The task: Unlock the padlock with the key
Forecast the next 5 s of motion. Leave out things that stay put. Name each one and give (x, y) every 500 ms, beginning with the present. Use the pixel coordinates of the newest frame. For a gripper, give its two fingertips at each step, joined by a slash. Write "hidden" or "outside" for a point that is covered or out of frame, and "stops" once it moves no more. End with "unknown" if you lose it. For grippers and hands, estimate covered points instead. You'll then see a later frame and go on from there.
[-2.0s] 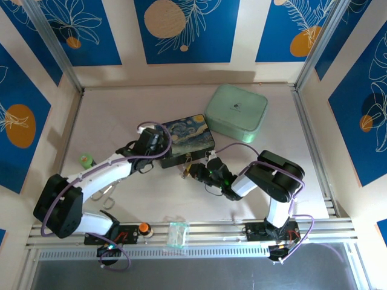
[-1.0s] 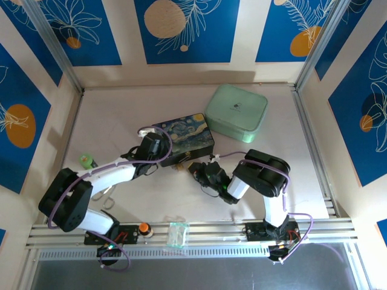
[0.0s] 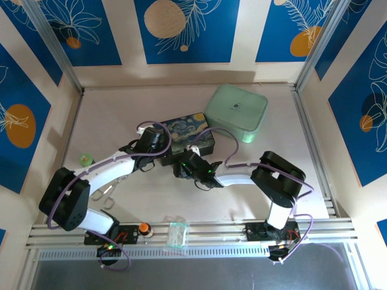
robot's left gripper: (147, 150)/(165, 146) (149, 148)/(166, 143) (149, 149)/(165, 144) (150, 148)/(165, 144) (151, 148)/(164, 144) (148, 149)/(162, 146) (171, 137)/(183, 152) (172, 144)/(178, 158) (173, 145)/(177, 154) stops
robot's right gripper: (178, 167)/(190, 167) (179, 165)/(189, 164) (182, 161)/(186, 161) (184, 162)/(186, 162) (186, 162)/(187, 162) (186, 163)/(187, 163) (186, 163)/(187, 163) (187, 163)/(188, 163) (187, 162)/(188, 162) (186, 158)/(186, 159) (188, 157)/(189, 158)

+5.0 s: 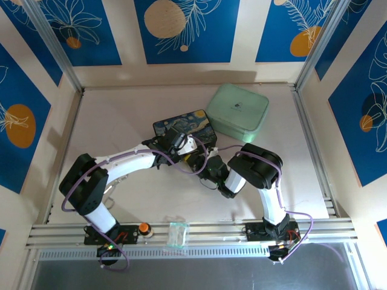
brass padlock: (188, 158) (190, 158) (191, 158) (191, 158) (193, 158) (195, 156) (206, 156) (213, 164) (220, 170) (227, 176) (230, 178)
small silver key: hidden (188, 160) (188, 160) (188, 160) (188, 161) (190, 159) (201, 156) (207, 166) (215, 173) (223, 181) (227, 184)
robot's left gripper: (173, 145)/(177, 154) (173, 145)/(177, 154) (173, 145)/(177, 154) (173, 145)/(177, 154) (174, 145)/(178, 154) (176, 146)/(179, 154) (176, 146)/(179, 154) (172, 144)/(178, 158) (162, 140)/(177, 155) (156, 145)/(173, 157) (152, 146)/(170, 157)
robot's right gripper: (188, 157)/(189, 158) (192, 156)/(192, 157) (192, 156)/(193, 157) (192, 155)/(192, 156) (194, 156)/(195, 157) (196, 154)/(196, 155) (206, 154)/(206, 155) (213, 162)/(214, 163) (221, 172)/(222, 173) (227, 177)/(228, 178) (233, 181)/(234, 181)

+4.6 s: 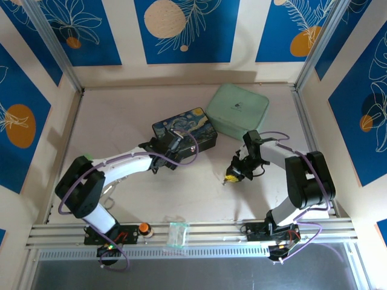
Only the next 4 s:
Starry Night tin box: (184, 134) (182, 133) (180, 131) stops
small silver key: (224, 183) (227, 184) (230, 185) (233, 186) stops
robot's left gripper: (155, 146)/(173, 157) (151, 146)/(169, 157) (143, 145)/(163, 153) (134, 142)/(155, 147) (129, 135)/(152, 138) (105, 143)/(128, 141) (104, 148)/(126, 146) (112, 141)/(132, 141) (111, 140)/(132, 139)
robot's right gripper: (228, 178)/(229, 179) (233, 180)/(234, 180) (234, 178)/(239, 181) (235, 178)/(242, 179) (230, 168)/(241, 168) (243, 139)/(262, 140) (253, 136)/(272, 138) (248, 136)/(268, 137) (248, 136)/(268, 137)

